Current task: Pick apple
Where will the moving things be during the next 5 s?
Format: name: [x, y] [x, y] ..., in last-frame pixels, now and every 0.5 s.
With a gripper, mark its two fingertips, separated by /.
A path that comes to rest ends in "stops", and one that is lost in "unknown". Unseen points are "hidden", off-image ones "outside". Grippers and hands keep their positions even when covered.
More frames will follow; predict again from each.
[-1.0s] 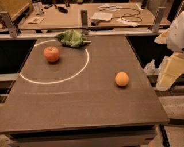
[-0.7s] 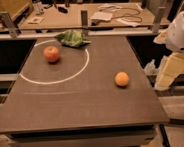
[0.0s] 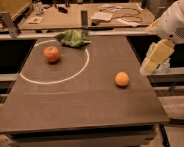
robot gripper: [143, 72]/[146, 31] [132, 63]/[136, 25] [119, 61]/[126, 27] [111, 59]/[119, 29] [103, 57]/[112, 31] [84, 53]/[95, 27] [74, 57]/[89, 28] [71, 60]/[87, 34] [68, 63]/[86, 40] [65, 63]/[83, 40] [57, 63]/[76, 39]

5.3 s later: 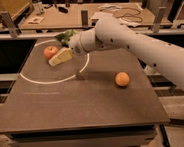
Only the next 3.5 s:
red apple: [52, 54] [52, 54] [52, 54] [52, 54] [52, 54] [51, 55] [47, 57] [37, 57]
robot gripper: [51, 63]/[71, 38] [44, 62]/[64, 37] [40, 61]/[57, 35] [42, 63]/[59, 40] [45, 66]/[60, 45] [48, 67]/[59, 50] [51, 65]/[56, 56] [52, 64]/[55, 59]

